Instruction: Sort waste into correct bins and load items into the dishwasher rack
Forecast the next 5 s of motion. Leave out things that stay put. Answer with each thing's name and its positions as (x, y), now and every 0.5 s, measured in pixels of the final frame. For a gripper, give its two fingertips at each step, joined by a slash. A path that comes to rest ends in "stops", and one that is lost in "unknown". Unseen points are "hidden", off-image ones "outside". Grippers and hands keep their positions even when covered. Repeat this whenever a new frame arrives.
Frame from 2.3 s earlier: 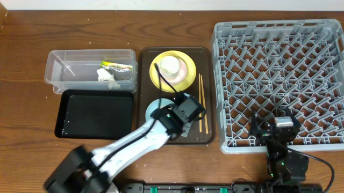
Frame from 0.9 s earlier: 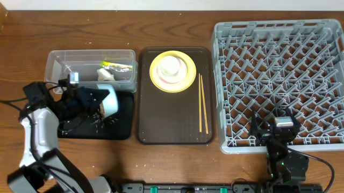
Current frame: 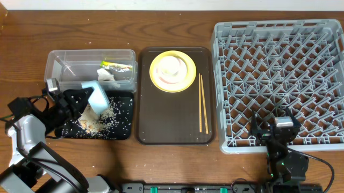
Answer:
light blue bowl: (96, 96) (95, 99) (97, 101) (108, 105) (125, 104) (140, 106) (153, 110) (161, 112) (160, 114) stops
robot's left gripper: (91, 90)/(91, 89) (88, 91)/(88, 91) (90, 94)/(90, 94) (103, 98)/(103, 98) (130, 96)/(130, 96) (162, 101)/(163, 101) (169, 107)/(169, 107) (169, 108)/(173, 108) (137, 88)/(140, 87) (97, 98)/(116, 87) (96, 99)/(117, 87)
robot's right gripper: (253, 110)/(284, 108) (253, 110)/(284, 108) (253, 110)/(284, 108) (253, 110)/(284, 108) (253, 110)/(284, 108) (253, 110)/(284, 108) (253, 110)/(284, 108) (253, 110)/(284, 108) (253, 110)/(284, 108) (252, 110)/(283, 107) (258, 103)/(290, 100)

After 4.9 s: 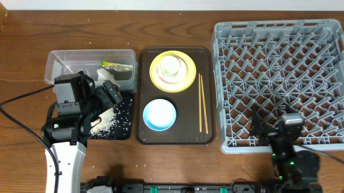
wooden chopstick: (200, 103) (200, 103) (200, 103) (200, 103) (200, 103) (199, 103) (199, 103) (207, 91) (223, 71) (230, 78) (238, 86)
yellow plate: (173, 71) (173, 71) (173, 71) (173, 71) (173, 71) (173, 71) (173, 71) (170, 71) (166, 70) stops
small pink dish: (172, 70) (172, 70) (172, 70) (172, 70) (172, 70) (172, 70) (172, 70) (169, 70) (164, 69) stops
white cup: (169, 65) (169, 65) (169, 65) (169, 65) (169, 65) (169, 65) (169, 65) (166, 65) (162, 64) stops
robot's right gripper: (254, 108)/(285, 105) (237, 85)/(263, 83) (174, 90)/(192, 85) (185, 99)/(192, 98) (191, 99)/(200, 98) (193, 104)/(202, 104) (196, 104)/(199, 104) (197, 96)/(197, 96) (225, 72)/(225, 72) (240, 76)/(240, 76) (236, 79)/(238, 79)

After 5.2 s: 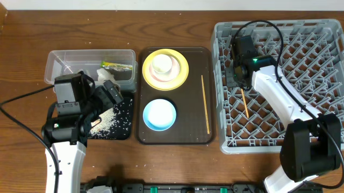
wooden chopstick: (241, 88) (241, 88) (241, 88) (241, 88) (241, 88) (241, 88) (241, 88) (242, 88) (243, 88) (245, 78) (244, 83)
robot's right gripper: (236, 78)/(238, 78) (237, 67)/(242, 66) (242, 64)/(249, 64) (240, 60)/(246, 60) (234, 63)/(242, 62) (235, 64)/(241, 63) (235, 66)/(240, 66) (236, 67)/(238, 67) (239, 66)/(239, 66) (245, 51)/(245, 51) (243, 57)/(243, 57)

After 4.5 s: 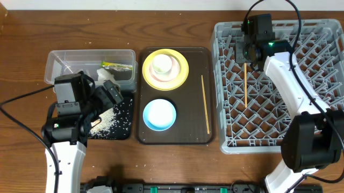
wooden chopstick: (245, 77) (244, 83) (241, 89) (238, 93) (236, 96) stops
robot's right gripper: (245, 51)/(245, 51) (243, 57)/(243, 57) (241, 60)/(241, 60) (237, 60)/(245, 60) (232, 67)/(240, 67) (198, 81)/(208, 79) (195, 99)/(203, 97) (198, 104)/(207, 102) (200, 102)/(208, 101) (202, 102)/(206, 102) (203, 102)/(203, 102)

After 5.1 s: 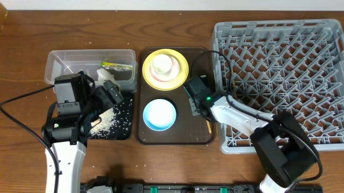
wooden chopstick: (204, 104) (203, 105) (205, 101) (225, 77) (250, 78) (246, 84) (245, 87) (244, 91) stops
robot's right gripper: (202, 102)/(203, 102) (200, 103)/(201, 102) (198, 100)/(198, 100) (229, 74)/(229, 74) (250, 76)/(250, 76) (246, 81)/(246, 81) (243, 81)/(248, 81) (242, 83)/(245, 83) (186, 86)/(189, 85) (155, 121)/(157, 117) (154, 126)/(157, 119)

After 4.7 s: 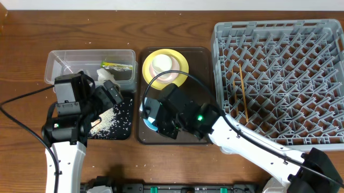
light blue bowl: (160, 114) (160, 114) (160, 114) (160, 114) hidden (163, 111) (171, 111) (179, 112) (186, 98) (210, 47) (223, 40)
robot's right gripper: (154, 124)/(155, 119) (155, 128)/(157, 121) (155, 129)/(157, 123) (149, 123)/(150, 118) (156, 134)/(157, 128) (160, 129)/(161, 126) (171, 127)/(171, 126) (173, 127)/(173, 127) (174, 109)/(174, 109) (210, 52)/(210, 52) (225, 48)/(225, 48)

